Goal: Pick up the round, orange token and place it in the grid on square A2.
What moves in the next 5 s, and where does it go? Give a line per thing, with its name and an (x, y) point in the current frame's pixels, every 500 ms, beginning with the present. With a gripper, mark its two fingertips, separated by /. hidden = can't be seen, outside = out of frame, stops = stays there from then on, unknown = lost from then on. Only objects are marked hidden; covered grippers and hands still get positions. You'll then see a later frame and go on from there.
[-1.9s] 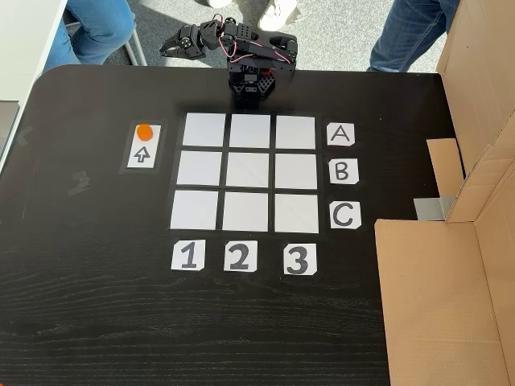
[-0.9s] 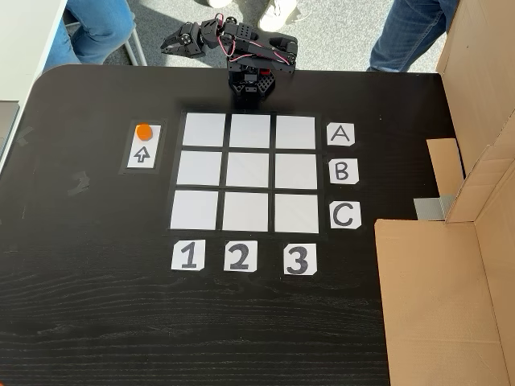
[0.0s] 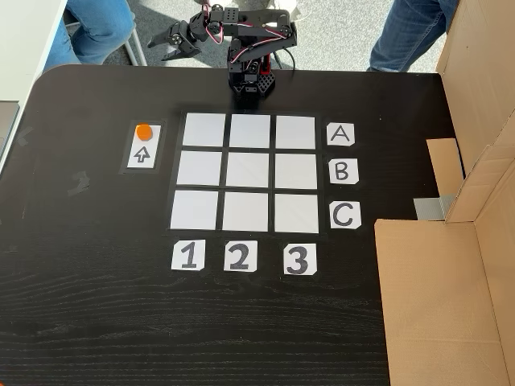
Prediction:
gripper: (159, 58)/(150, 50) (155, 63)/(138, 56) (152, 64)/(131, 59) (148, 78)/(127, 77) (155, 95)/(129, 99) (154, 107)/(128, 111) (153, 120)/(128, 126) (158, 128)/(134, 135) (156, 125)/(130, 132) (157, 126)/(130, 133) (158, 129)/(146, 133)

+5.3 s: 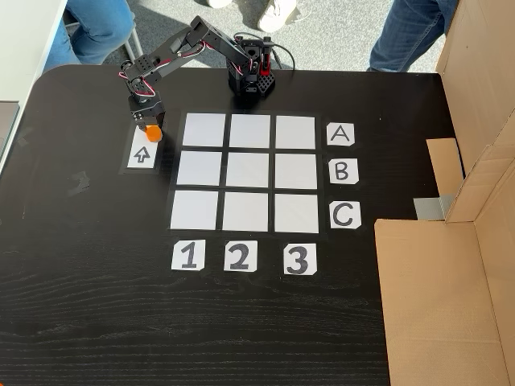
round orange token: (154, 133) (154, 133) (153, 133) (150, 134) (140, 122) (135, 101) (160, 102) (193, 110) (219, 110) (227, 114) (236, 118)
gripper: (158, 129)/(151, 131) (159, 130)/(135, 137) (161, 133)/(134, 144) (160, 136)/(152, 140) (142, 125)/(133, 128) (135, 97)/(127, 99) (165, 105)/(162, 110) (197, 115)/(199, 120) (218, 112)/(224, 116) (231, 112)/(238, 116) (236, 118)/(243, 122)

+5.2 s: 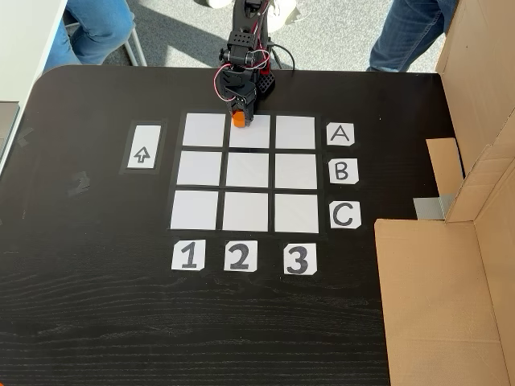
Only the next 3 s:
gripper: (237, 119)/(244, 123) (238, 122)/(245, 126) (238, 123)/(246, 127) (238, 123)/(262, 134) (235, 125)/(261, 136) (206, 122)/(223, 135) (156, 79)/(155, 77)

